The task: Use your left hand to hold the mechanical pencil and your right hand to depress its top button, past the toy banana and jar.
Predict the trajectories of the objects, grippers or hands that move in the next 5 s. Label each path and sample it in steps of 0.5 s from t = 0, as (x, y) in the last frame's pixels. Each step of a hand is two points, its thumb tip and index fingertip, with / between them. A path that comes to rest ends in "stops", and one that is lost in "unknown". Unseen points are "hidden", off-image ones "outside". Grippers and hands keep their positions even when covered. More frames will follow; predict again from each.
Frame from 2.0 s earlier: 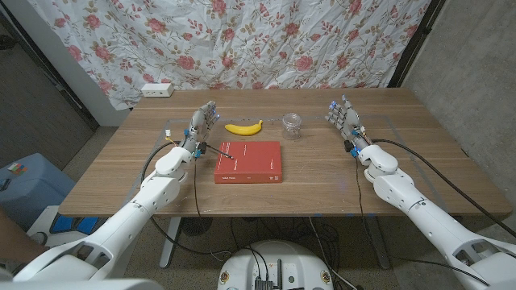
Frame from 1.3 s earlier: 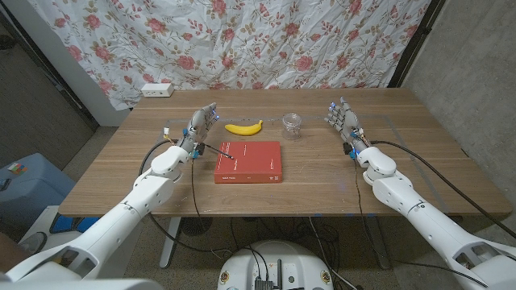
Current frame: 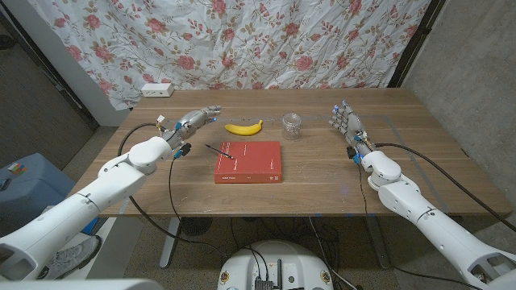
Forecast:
left robot hand: (219, 113)/(221, 106) (221, 120)/(223, 111) (219, 128)/(223, 117) (215, 135)/(219, 121) (210, 139)/(216, 125) (205, 143)/(213, 128) (202, 146)/(213, 130) (202, 149)/(215, 134) (203, 152)/(217, 137) (205, 155)/(218, 141) (208, 156)/(219, 143)
right robot hand: (343, 101)/(336, 106) (345, 103)/(337, 108) (344, 104)/(337, 110) (344, 104)/(337, 110) (344, 104)/(337, 110) (346, 104)/(339, 109) (347, 104)/(340, 110) (348, 105)/(342, 110) (349, 105)/(343, 110) stops

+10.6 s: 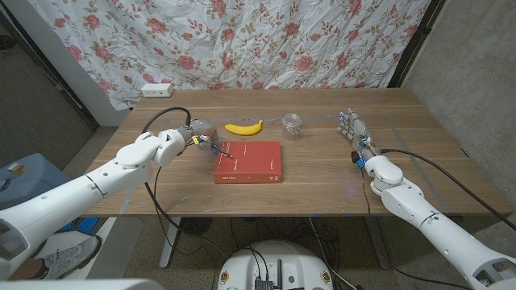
black mechanical pencil: (219, 151) (219, 151) (219, 150) (219, 147) (221, 144) (224, 140) (230, 137) (237, 134) (246, 132) (255, 129) (262, 128)
left robot hand: (212, 149)/(215, 146) (213, 149)/(216, 146) (213, 148)/(216, 145) (213, 146)/(215, 143) (213, 143)/(215, 140) (216, 140)/(218, 136) (221, 137)/(223, 134) (228, 135)/(230, 131) (237, 134)/(238, 131) (245, 133)/(246, 130) (252, 134)/(253, 130)
right robot hand: (349, 109)/(341, 114) (349, 109)/(342, 114) (350, 108)/(342, 112) (351, 106)/(343, 110) (350, 102)/(342, 106) (349, 98)/(341, 102) (347, 93)/(340, 96) (346, 89)/(340, 92) (344, 88)/(341, 88) (341, 90)/(342, 86) (339, 94)/(344, 85)

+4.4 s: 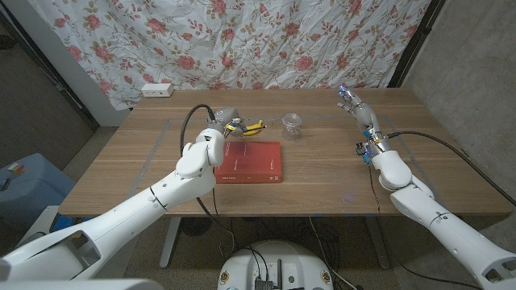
black mechanical pencil: (253, 130) (260, 128) (267, 128) (272, 129) (276, 130) (279, 129) stops
left robot hand: (244, 133)/(244, 130) (251, 134)/(252, 130) (258, 135)/(258, 130) (263, 136)/(263, 132) (268, 138)/(268, 133) (272, 138)/(271, 133) stops
right robot hand: (342, 89)/(342, 86) (339, 93)/(344, 85) (338, 96)/(343, 85) (337, 102)/(337, 86) (333, 107)/(332, 88) (327, 113)/(325, 93) (321, 119)/(319, 97) (317, 123)/(314, 101) (314, 127)/(310, 104) (309, 128)/(305, 106) (305, 129)/(300, 107)

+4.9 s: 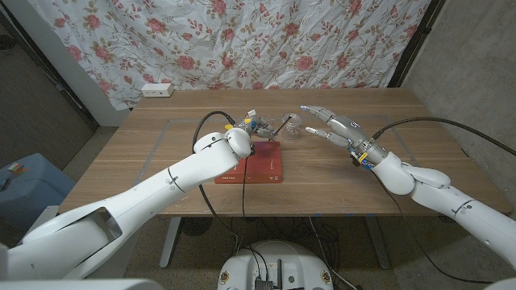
right robot hand: (306, 129)/(301, 107) (302, 129)/(297, 108) (299, 129)/(294, 109) (296, 130)/(291, 110) (296, 130)/(290, 111) (295, 131)/(289, 112) (294, 132)/(289, 114) (295, 131)/(289, 113) (295, 131)/(289, 113) (299, 126)/(293, 109) (303, 126)/(296, 107)

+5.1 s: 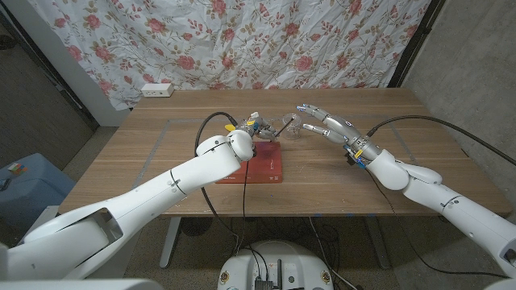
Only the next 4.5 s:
right robot hand: (303, 126)/(297, 107) (302, 128)/(296, 110) (302, 130)/(294, 112) (301, 132)/(293, 114) stops

